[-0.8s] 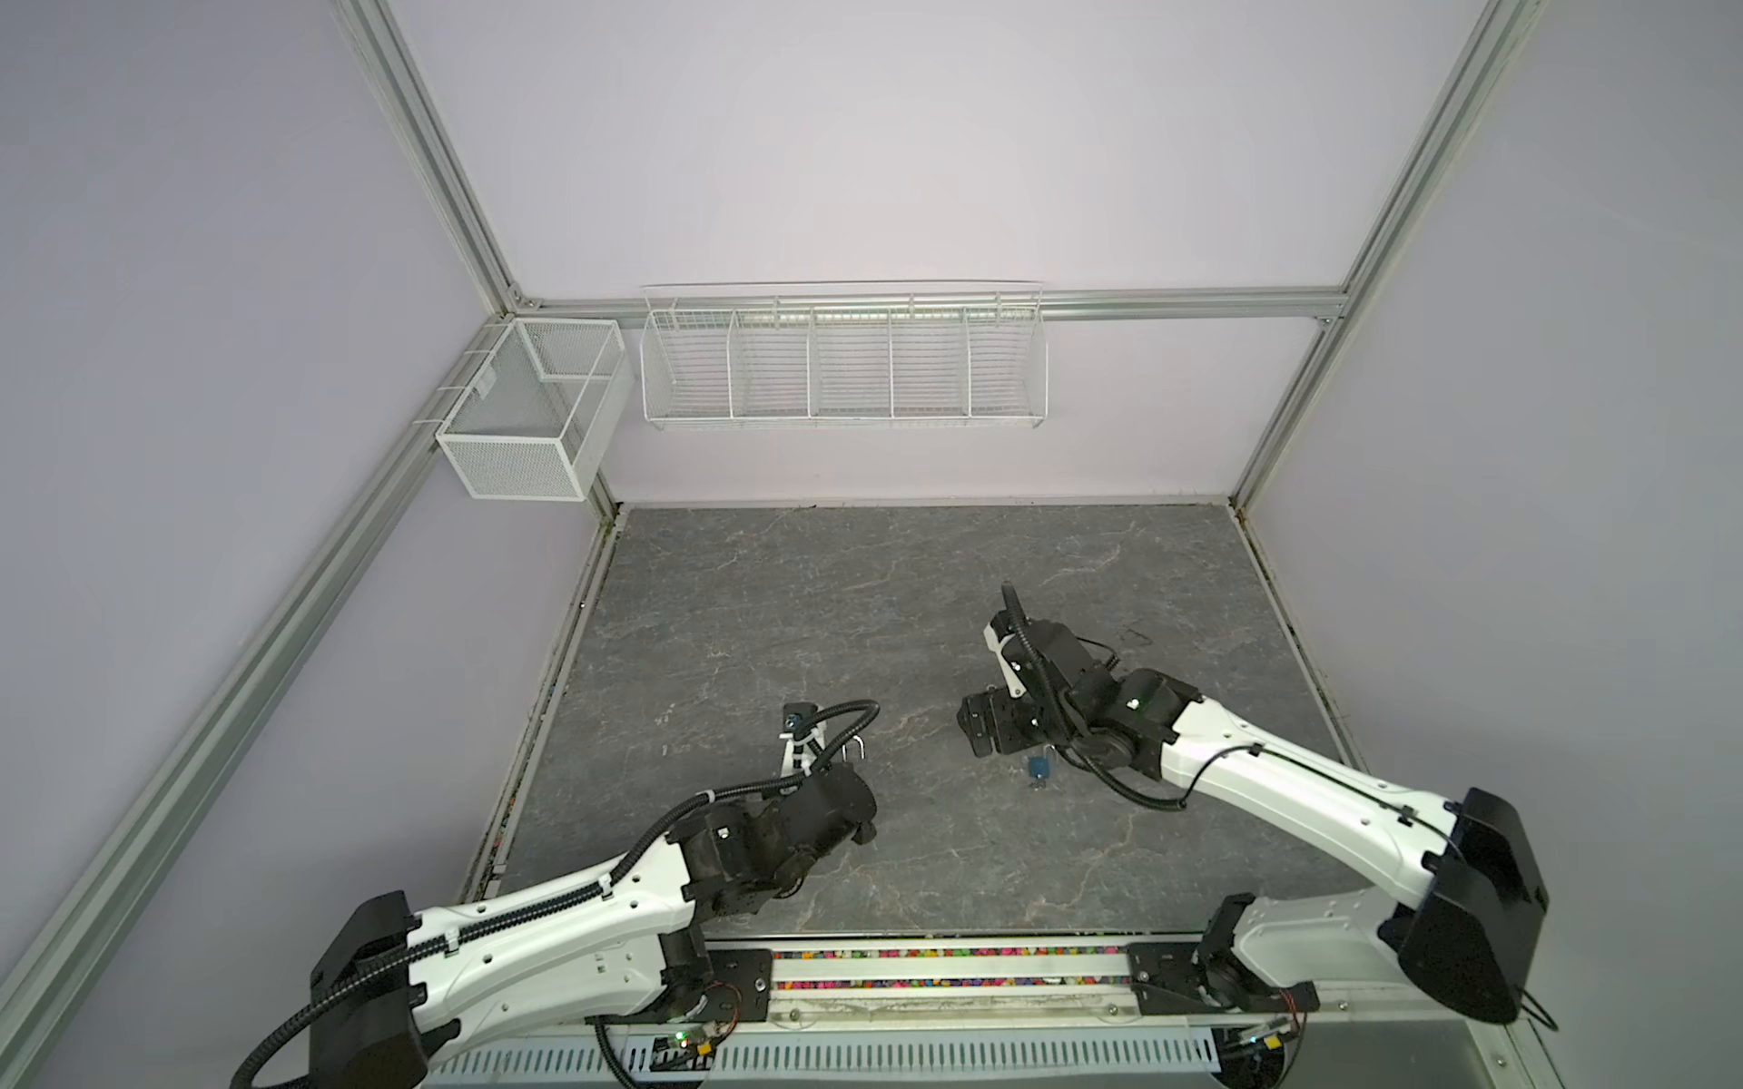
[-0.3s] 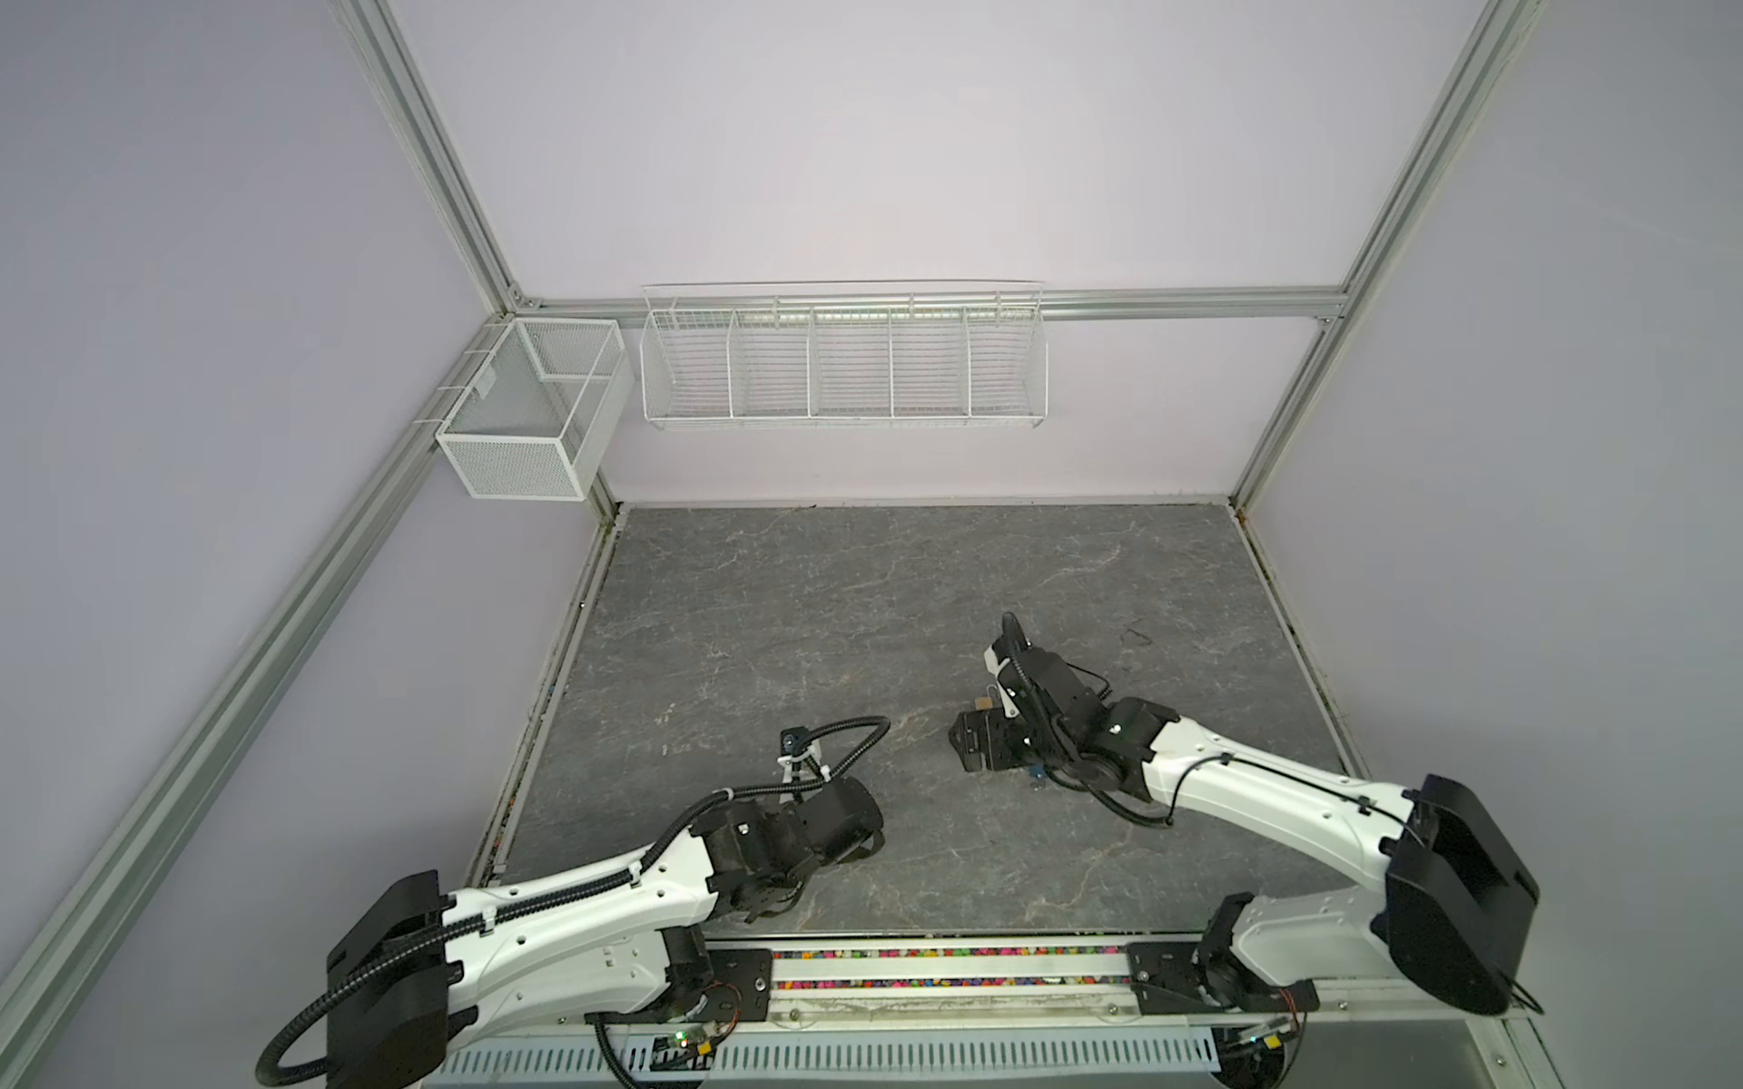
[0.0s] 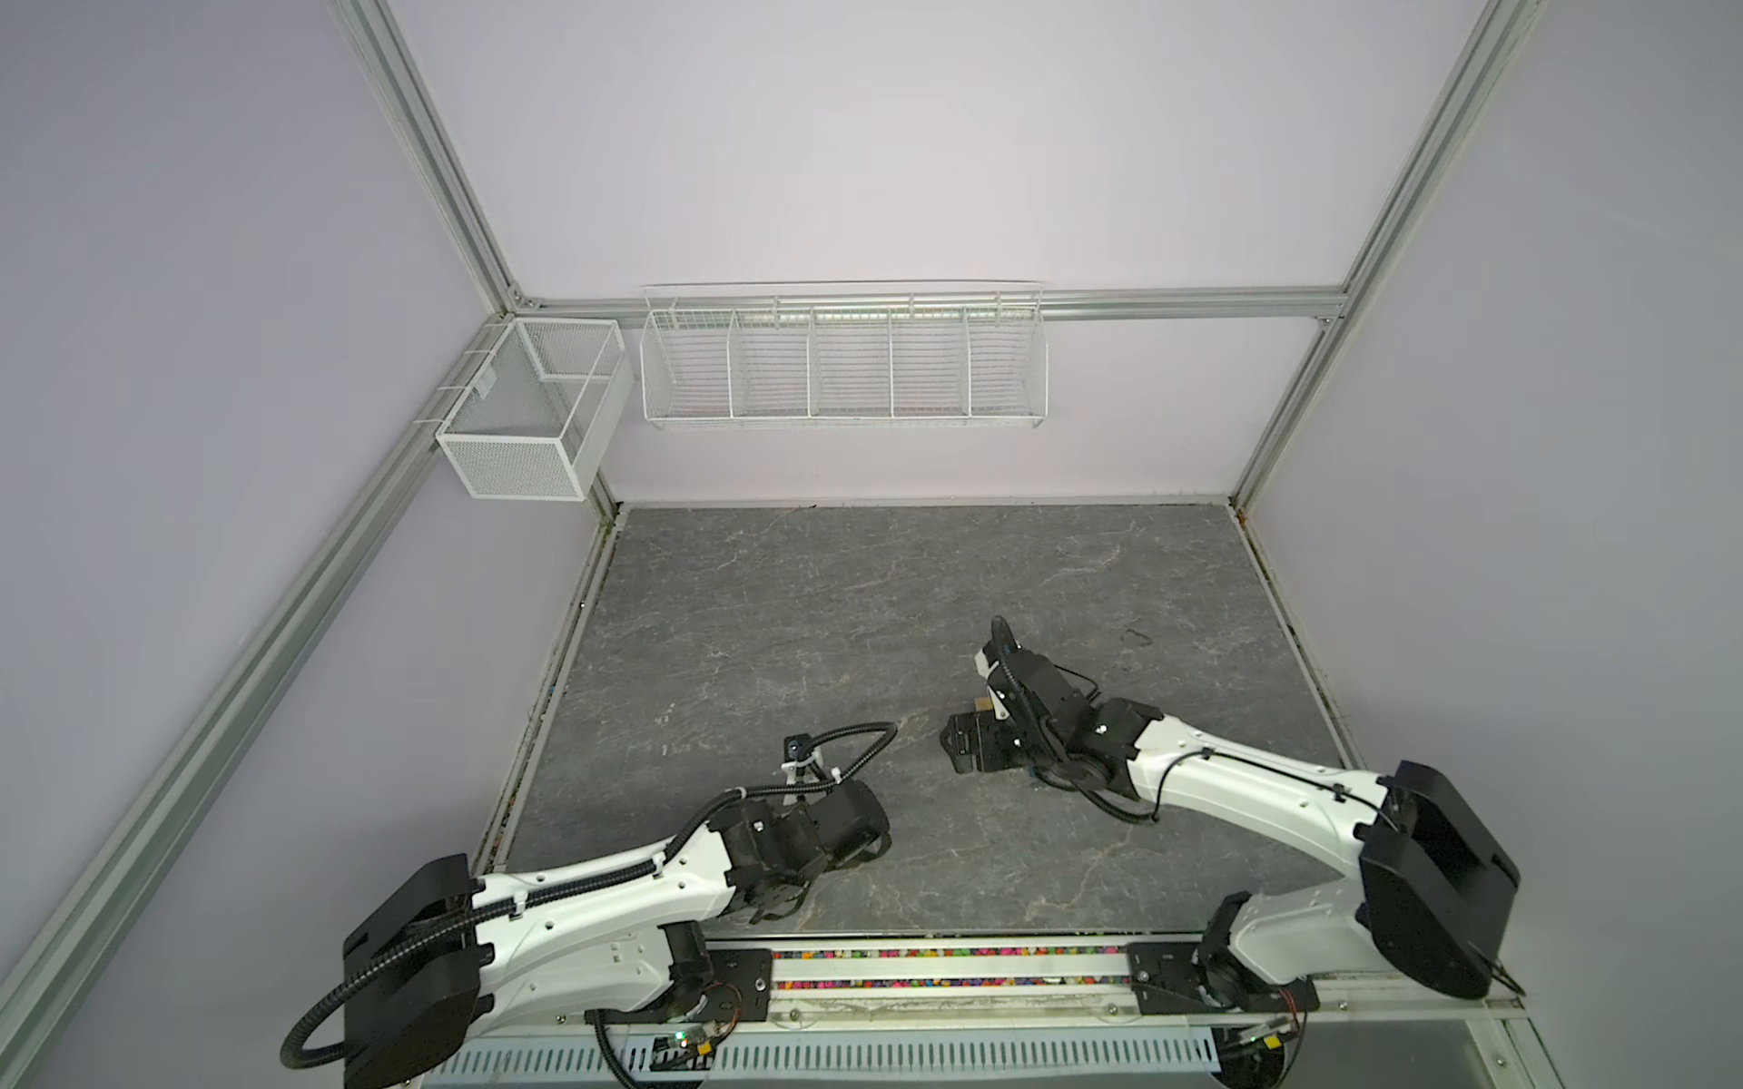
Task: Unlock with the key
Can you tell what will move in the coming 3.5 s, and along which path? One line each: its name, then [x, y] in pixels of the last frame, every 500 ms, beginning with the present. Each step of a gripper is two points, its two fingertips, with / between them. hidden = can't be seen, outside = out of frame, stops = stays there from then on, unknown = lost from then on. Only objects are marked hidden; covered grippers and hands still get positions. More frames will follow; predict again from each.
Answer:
robot's left gripper: [820, 827]/[841, 823] [815, 833]/[836, 829] [820, 829]/[841, 825] [806, 825]/[849, 814] [668, 690]/[741, 645] [600, 706]/[670, 671] [643, 665]/[711, 645] [641, 651]/[710, 630]
robot's right gripper: [942, 740]/[999, 731] [939, 741]/[997, 732] [939, 742]/[997, 733] [946, 722]/[1005, 714] [1102, 614]/[1169, 631] [1223, 668]/[1286, 699] [1150, 659]/[1210, 668] [1136, 648]/[1195, 651]

